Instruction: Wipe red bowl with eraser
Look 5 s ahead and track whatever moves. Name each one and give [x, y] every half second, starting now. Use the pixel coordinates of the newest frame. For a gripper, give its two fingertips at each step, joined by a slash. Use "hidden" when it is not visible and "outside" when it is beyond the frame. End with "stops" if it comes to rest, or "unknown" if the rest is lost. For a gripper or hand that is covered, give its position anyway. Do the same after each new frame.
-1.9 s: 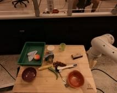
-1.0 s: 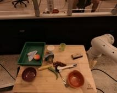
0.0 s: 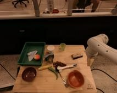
robot's right gripper: [89, 66]/[85, 53] [88, 65]/[84, 53] [88, 64]/[83, 52] [88, 64]/[83, 53] [87, 63]/[82, 53] [86, 63]/[81, 53] [85, 62]/[79, 53] [84, 62]/[78, 53] [83, 62]/[77, 53] [82, 63]/[76, 54] [82, 63]/[76, 54]

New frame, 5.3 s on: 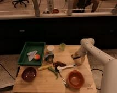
black and tan eraser: [77, 56] [77, 57] [78, 58] [80, 59] [82, 59] [83, 59] [84, 60] [85, 62] [85, 63] [84, 66] [83, 70]
robot's right gripper: [82, 63]/[76, 55] [81, 63]/[75, 55] [80, 62]/[76, 57] [79, 60]/[79, 59] [80, 59]/[80, 58] [81, 58]/[81, 58] [82, 60]/[82, 59] [83, 61]/[83, 61] [84, 63]/[83, 63] [83, 66]/[83, 65] [82, 69]/[81, 68]

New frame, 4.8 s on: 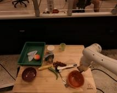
black and tan eraser: [84, 68] [82, 72] [80, 74] [79, 76] [78, 77] [78, 78] [77, 79] [77, 79] [78, 80] stops
robot's right gripper: [82, 67]/[82, 67] [81, 72]/[81, 71] [79, 74]/[78, 73] [78, 75]/[77, 75] [77, 76]/[76, 76] [77, 77]/[76, 76] [77, 77]/[76, 77] [77, 77]/[76, 77] stops

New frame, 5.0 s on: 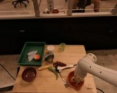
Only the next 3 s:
black and tan eraser: [78, 80] [79, 78] [77, 77] [74, 78] [76, 78] [77, 78] [78, 79]
robot's right gripper: [77, 78]/[77, 77] [78, 76]/[77, 76] [76, 75]/[75, 74] [71, 77]/[70, 77] [76, 83]/[75, 83] [79, 80]/[78, 80] [74, 76]/[73, 76]

